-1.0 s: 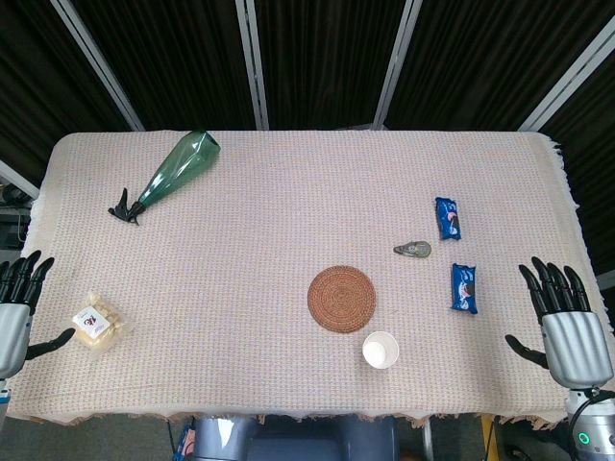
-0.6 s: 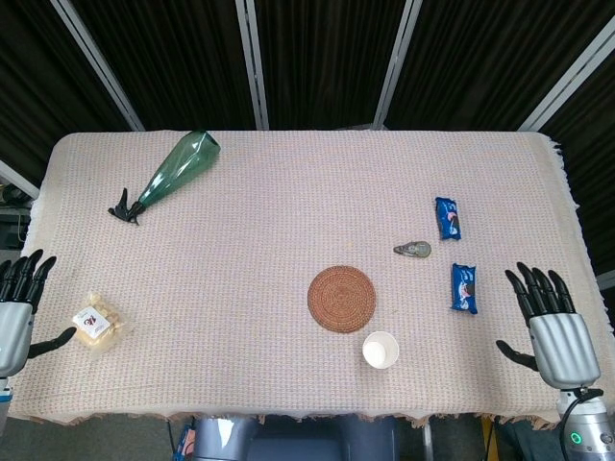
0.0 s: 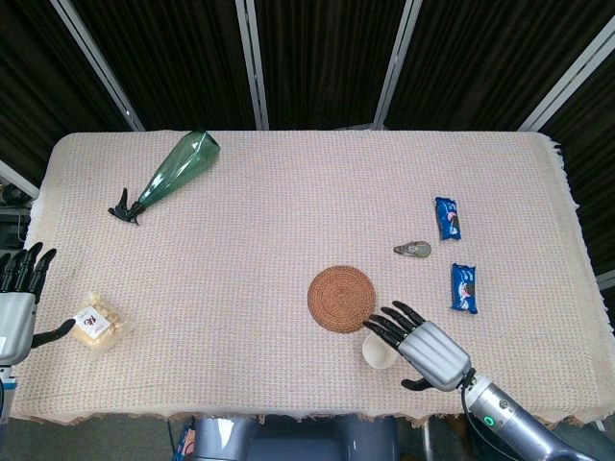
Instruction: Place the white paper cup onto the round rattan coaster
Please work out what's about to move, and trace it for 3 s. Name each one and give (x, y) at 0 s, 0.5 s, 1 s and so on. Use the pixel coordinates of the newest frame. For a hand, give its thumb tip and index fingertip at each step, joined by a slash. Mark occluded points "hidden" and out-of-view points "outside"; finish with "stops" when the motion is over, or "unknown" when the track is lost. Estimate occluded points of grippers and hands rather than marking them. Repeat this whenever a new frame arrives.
white paper cup: (381, 351) (381, 351) (381, 352) (365, 316) (351, 300) (350, 292) (350, 292)
left robot hand: (75, 320)/(56, 249) (71, 318)/(50, 248) stops
right robot hand: (402, 382)/(363, 323) (388, 376)/(345, 325) (380, 371)/(353, 333) (363, 332)/(339, 296) (351, 318)/(326, 278) (354, 320)/(319, 263) (411, 325)/(393, 260)

